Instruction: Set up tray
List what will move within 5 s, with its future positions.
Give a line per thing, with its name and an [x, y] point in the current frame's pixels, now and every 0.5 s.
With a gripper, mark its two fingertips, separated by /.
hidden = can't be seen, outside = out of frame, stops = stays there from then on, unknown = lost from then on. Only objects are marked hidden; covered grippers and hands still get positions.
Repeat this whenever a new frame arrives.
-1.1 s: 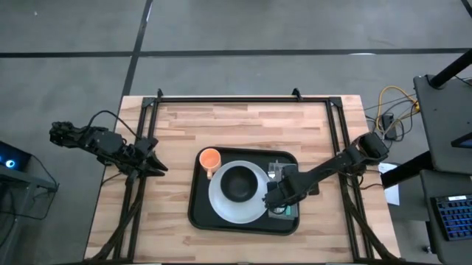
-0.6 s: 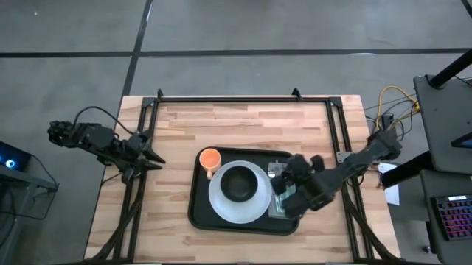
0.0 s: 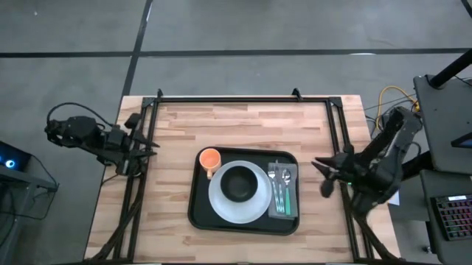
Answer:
robot's left gripper: [165, 150]/[164, 155] [165, 138]/[165, 143] [175, 146]/[174, 151] [176, 151]/[176, 155] [178, 151]/[177, 155] [177, 150]/[176, 155] [176, 156]/[174, 160] [175, 157]/[174, 162] [175, 160]/[173, 165] stops
robot's right gripper: [310, 161]/[312, 158] [323, 171]/[323, 167] [335, 180]/[334, 176] [351, 195]/[348, 190] [346, 184]/[344, 180] [341, 203]/[339, 197] [336, 218]/[334, 213] [342, 201]/[338, 196] [347, 183]/[344, 180] [337, 187]/[334, 183] [334, 201]/[331, 198]

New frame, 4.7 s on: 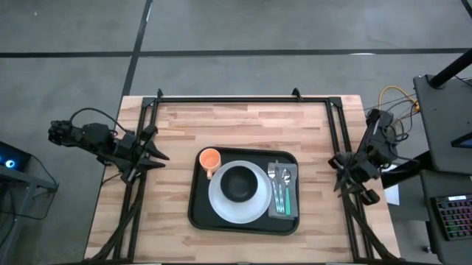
robot's left gripper: [174, 162]/[172, 167] [171, 169]/[168, 174] [143, 170]/[138, 174] [143, 172]/[139, 176] [152, 177]/[149, 181] [157, 180]/[154, 184] [158, 181]/[155, 185] [159, 181]/[155, 185] [165, 185]/[162, 188] [174, 189]/[171, 193] [180, 193]/[178, 197]
robot's right gripper: [337, 195]/[334, 191] [338, 206]/[334, 203] [338, 208]/[334, 204] [337, 208]/[334, 205] [334, 210]/[330, 207] stops

